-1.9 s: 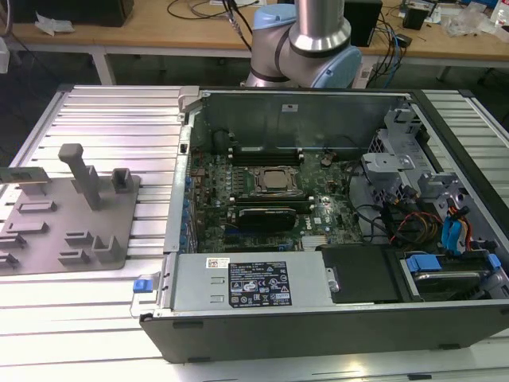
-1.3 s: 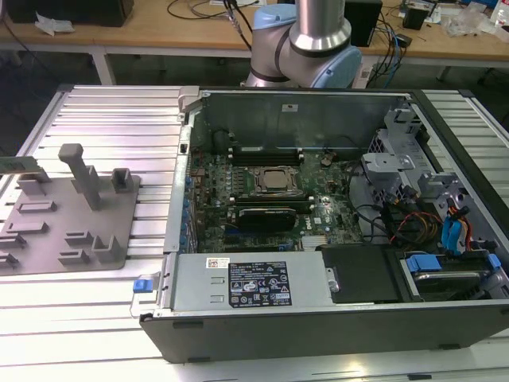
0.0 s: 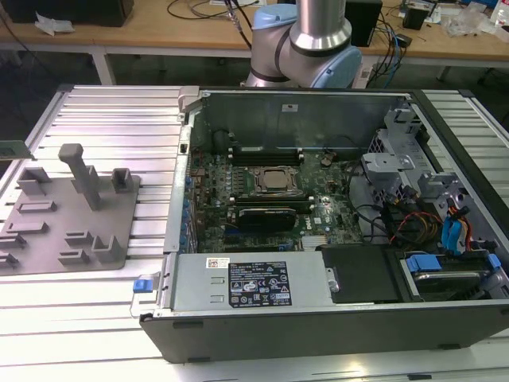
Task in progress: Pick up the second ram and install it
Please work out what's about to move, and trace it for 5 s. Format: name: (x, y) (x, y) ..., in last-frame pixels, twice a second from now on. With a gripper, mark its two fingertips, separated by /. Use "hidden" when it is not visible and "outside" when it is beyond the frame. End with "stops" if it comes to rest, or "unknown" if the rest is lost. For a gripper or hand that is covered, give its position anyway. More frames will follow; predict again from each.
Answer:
green RAM stick: (14, 150) (10, 138) (9, 131) (7, 124) (6, 118) (8, 113) (16, 111) (26, 111) (38, 111) (50, 112) (61, 112)
gripper: outside outside outside outside outside outside outside outside outside (23, 125)/(23, 125) (44, 125)/(44, 125)

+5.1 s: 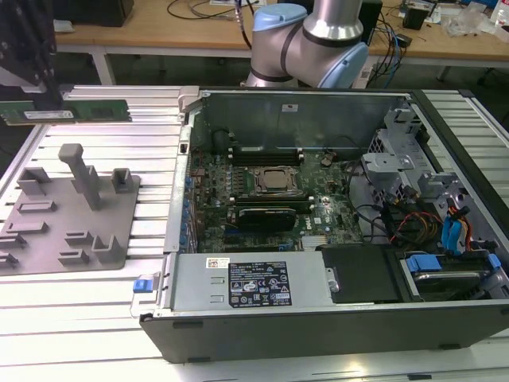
green RAM stick: (64, 112) (86, 112) (107, 111) (132, 112) (151, 112) (166, 112) (196, 113) (227, 114) (257, 125) (277, 137) (289, 147)
gripper: (50, 125)/(50, 125) (71, 126)/(71, 126) (95, 126)/(95, 126) (118, 126)/(118, 126) (138, 126)/(138, 126) (156, 127)/(156, 127) (178, 127)/(178, 127) (213, 128)/(213, 128) (246, 136)/(246, 136) (261, 147)/(261, 147) (276, 158)/(276, 158)

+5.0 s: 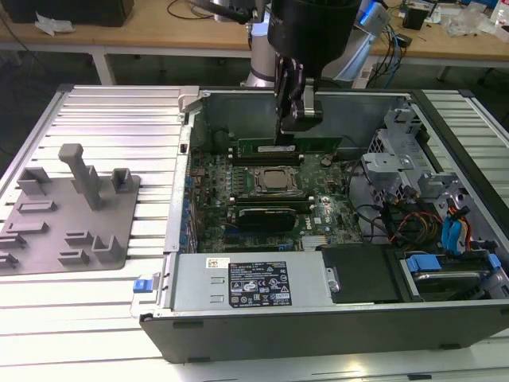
green RAM stick: (289, 147) (287, 148) (285, 150) (283, 151) (281, 154) (279, 158) (278, 162) (278, 166) stops
gripper: (276, 158)/(276, 158) (276, 160)/(276, 160) (273, 159)/(273, 159) (271, 161)/(271, 161) (269, 163)/(269, 163) (267, 165)/(267, 165) (266, 172)/(266, 172) (265, 175)/(265, 175) stops

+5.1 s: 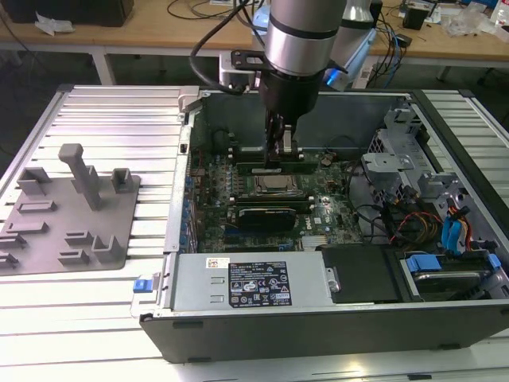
green RAM stick: (277, 169) (277, 171) (277, 174) (276, 176) (276, 180) (275, 184) (275, 188) (274, 192) stops
gripper: (265, 177)/(265, 177) (265, 180)/(265, 180) (264, 183)/(264, 183) (264, 185)/(264, 185) (263, 188)/(263, 188) (263, 192)/(263, 192) (262, 195)/(262, 195) (262, 201)/(262, 201) stops

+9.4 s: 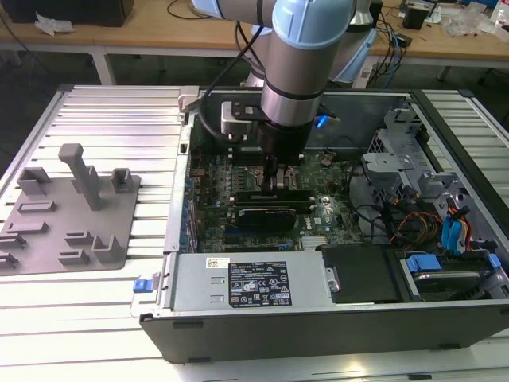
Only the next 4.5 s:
gripper: (262, 204)/(262, 204) (261, 204)/(261, 204) (261, 205)/(261, 205) (261, 207)/(261, 207) (261, 205)/(261, 208) (261, 200)/(262, 203) (266, 195)/(266, 198) (275, 196)/(275, 198) stops

